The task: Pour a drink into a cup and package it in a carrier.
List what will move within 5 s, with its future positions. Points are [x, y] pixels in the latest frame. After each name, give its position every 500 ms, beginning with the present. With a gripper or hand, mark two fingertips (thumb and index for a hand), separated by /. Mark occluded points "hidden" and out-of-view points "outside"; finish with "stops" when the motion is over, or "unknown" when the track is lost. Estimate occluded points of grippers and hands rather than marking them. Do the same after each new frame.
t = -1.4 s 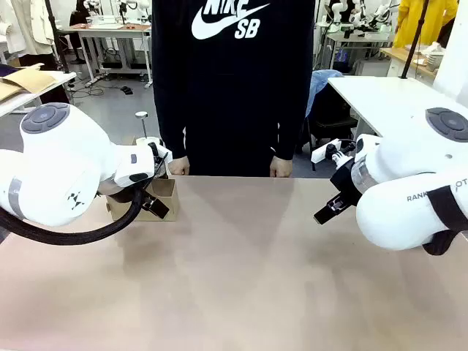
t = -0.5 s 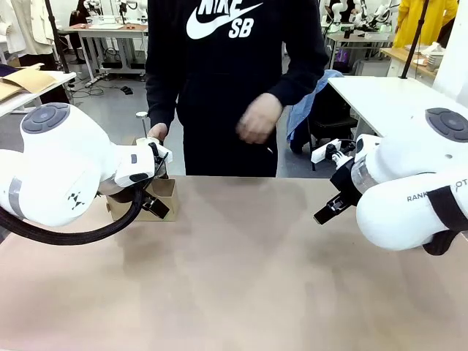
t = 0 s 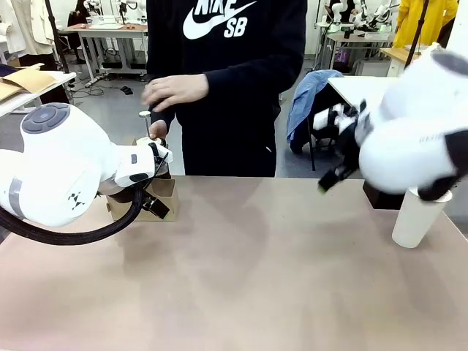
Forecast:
glass French press: [154, 160] [155, 159] [156, 158] [156, 158] [156, 158] [156, 158] [156, 158] [156, 158] [155, 149] [150, 126] [156, 114]
right gripper: [320, 192]/[350, 190] [380, 176]/[393, 167] [440, 159]/[436, 143] [465, 158]/[456, 139] [467, 169]/[461, 149] outside outside [455, 219]/[445, 196] [449, 223]/[439, 200] [443, 225]/[434, 202] [432, 224]/[427, 202]
hand on the right: [154, 110]/[143, 100] [148, 115]/[133, 112] [142, 120]/[123, 125] [138, 120]/[121, 131] [137, 117]/[123, 133] [137, 116]/[126, 134] [137, 119]/[129, 135] [136, 123]/[132, 136] [137, 114]/[132, 125] [143, 86]/[133, 95] [155, 74]/[141, 80]

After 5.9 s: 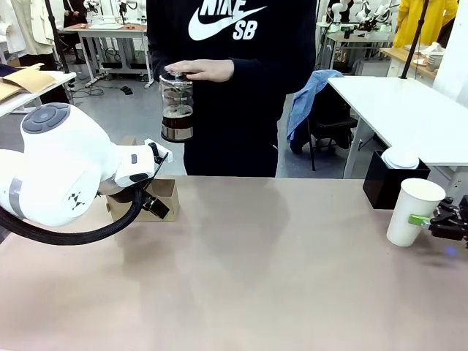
glass French press: [177, 108] [193, 107] [197, 105] [208, 105] [220, 105] [232, 109] [245, 117] [257, 123] [259, 124] [261, 121] [261, 119]
white paper cup: [414, 212] [410, 211] [410, 211] [374, 190] [338, 169] [314, 161] [299, 164] [287, 165] stops
right gripper: [409, 219]/[414, 200] [399, 222]/[404, 203] [396, 218]/[404, 204] [358, 196]/[366, 183] [320, 173]/[329, 161] [297, 166]/[306, 154] [283, 167]/[293, 156] [271, 169]/[282, 158] stops
hand on the left: [170, 78]/[165, 89] [184, 75]/[181, 88] [189, 74]/[184, 88] [199, 75]/[195, 89] [209, 76]/[205, 90] [226, 81]/[221, 93] [246, 88]/[242, 99] [264, 93]/[260, 104] [272, 94]/[268, 106] [278, 91]/[273, 104] [282, 91]/[277, 102]
hand on the right: [180, 71]/[165, 68] [199, 69]/[184, 68] [205, 67]/[193, 67] [213, 65]/[209, 68] [220, 64]/[224, 69] [233, 71]/[244, 78] [252, 84]/[267, 91] [268, 96]/[287, 104] [275, 99]/[294, 110] [280, 98]/[297, 111] [282, 97]/[298, 112]

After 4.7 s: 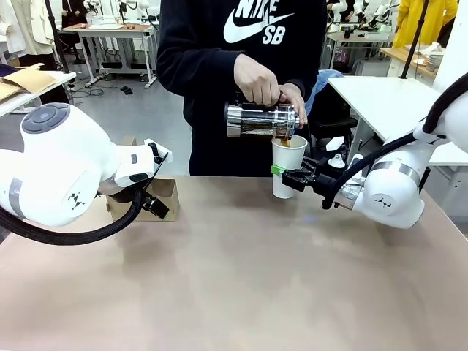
glass French press: [261, 120] [262, 118] [262, 123] [258, 124] [206, 137] [155, 154] [148, 161] stops
hand on the left: [280, 91]/[276, 103] [283, 91]/[278, 102] [275, 97]/[265, 103] [248, 97]/[246, 109] [199, 110]/[197, 122] [158, 128]/[152, 137] [152, 139]/[142, 142] [154, 145]/[146, 150] [198, 172]/[191, 177] [233, 172]/[228, 177] [251, 167]/[249, 185]
hand on the right: [282, 97]/[298, 112] [283, 97]/[298, 113] [276, 82]/[298, 102] [262, 59]/[276, 92] [210, 74]/[205, 105] [170, 98]/[153, 125] [205, 120]/[203, 137] [284, 139]/[290, 150] [363, 122]/[378, 131] [392, 138]/[406, 147] [353, 138]/[365, 150]

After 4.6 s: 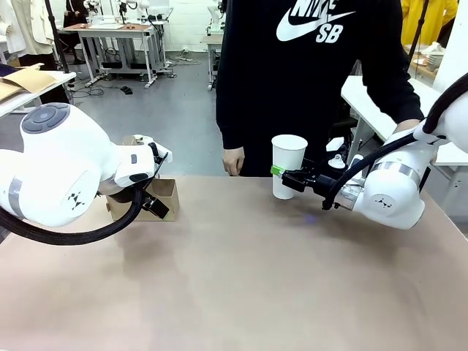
glass French press: [148, 161] [148, 161] [148, 161] [148, 161] [148, 161] [148, 161] [148, 161] [148, 161] [148, 161] [157, 158] [206, 150]
white paper cup: [287, 165] [287, 165] [287, 165] [287, 165] [287, 165] [288, 166] [288, 167] [288, 167] [287, 167] [281, 155] [278, 124]
white plastic lid: hidden hidden [290, 141] [290, 142] [290, 142] [290, 143] [290, 143] [290, 143] [290, 143] [283, 129] [280, 92]
right gripper: [271, 170]/[282, 159] [271, 170]/[282, 159] [271, 170]/[282, 159] [271, 170]/[282, 159] [271, 170]/[282, 159] [271, 170]/[282, 159] [271, 170]/[282, 159] [271, 170]/[281, 159] [270, 170]/[280, 159] [264, 158]/[275, 148] [260, 128]/[271, 119]
hand on the left: [239, 171]/[235, 175] [253, 166]/[252, 187] [268, 162]/[269, 199] [271, 160]/[273, 199] [272, 158]/[273, 195] [258, 162]/[255, 189] [233, 170]/[225, 183] [204, 167]/[192, 170] [168, 147]/[154, 147] [165, 137]/[154, 137] [214, 125]/[207, 131]
hand on the right: [395, 143]/[408, 152] [342, 137]/[354, 149] [289, 131]/[300, 147] [276, 131]/[284, 147] [274, 133]/[278, 149] [282, 139]/[286, 153] [298, 147]/[304, 159] [307, 153]/[314, 163] [305, 154]/[310, 163] [301, 154]/[307, 162] [304, 155]/[311, 162]

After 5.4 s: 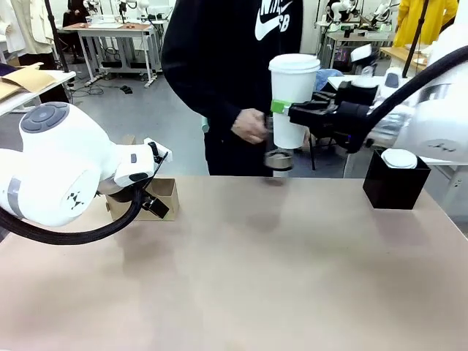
glass French press: [279, 139] [338, 111] [350, 75] [371, 72] hidden hidden hidden hidden hidden hidden hidden
white paper cup: [292, 102] [314, 91] [309, 97] stops
white plastic lid: [295, 63] [320, 48] [313, 54] stops
left gripper: [129, 208]/[164, 216] [129, 208]/[164, 216] [129, 208]/[164, 216] [129, 207]/[163, 215] [125, 176]/[163, 183] [117, 144]/[157, 149] [112, 135]/[152, 138] [120, 146]/[158, 146] [120, 150]/[152, 149] [126, 151]/[146, 151] [131, 152]/[140, 152]
right gripper: [271, 106]/[283, 99] [292, 96]/[303, 89] [287, 102]/[298, 95] stops
hand on the left: [269, 124]/[266, 136] outside outside [368, 67]/[364, 75] outside outside outside outside [342, 129]/[334, 133] [346, 129]/[337, 132] [350, 129]/[340, 132]

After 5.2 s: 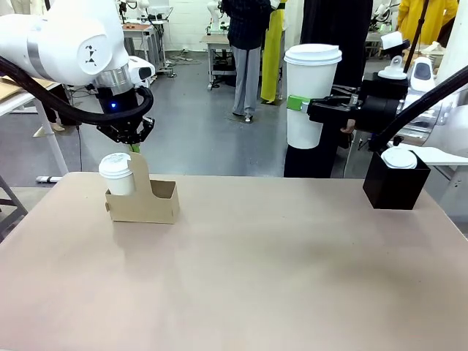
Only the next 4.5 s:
white paper cup: [309, 97] [309, 97] [309, 97] [309, 97] [309, 97] [309, 97] [309, 97] [309, 97] [309, 97] [304, 107]
white plastic lid: [313, 54] [313, 54] [313, 54] [313, 54] [313, 54] [313, 54] [313, 54] [313, 54] [313, 54] [307, 65]
brown cardboard cup carrier: [143, 193] [160, 200] [189, 211] [215, 236] [223, 249] [226, 252] stops
white paper cup with lid: [121, 183] [136, 189] [161, 200] [187, 224] [198, 236] [203, 239] stops
left gripper: [134, 152]/[138, 152] [149, 155]/[154, 155] [173, 160]/[179, 159] [204, 191]/[210, 190] [217, 206]/[222, 206] [223, 210]/[229, 210] [225, 209]/[231, 209] [225, 209]/[231, 209] [222, 209]/[235, 208] [210, 195]/[241, 196]
right gripper: [287, 102]/[298, 95] [287, 102]/[298, 95] [287, 102]/[298, 95] [287, 102]/[298, 95] [287, 102]/[298, 95] [287, 102]/[298, 95] [287, 102]/[298, 95] [287, 102]/[298, 95] [287, 102]/[298, 95] [284, 113]/[294, 105]
hand on the left: [351, 129]/[341, 132] [351, 129]/[341, 132] [351, 129]/[341, 132] [351, 129]/[341, 132] [351, 129]/[341, 132] [351, 129]/[340, 132] [349, 129]/[338, 131] [348, 129]/[337, 130] outside [272, 128]/[268, 132]

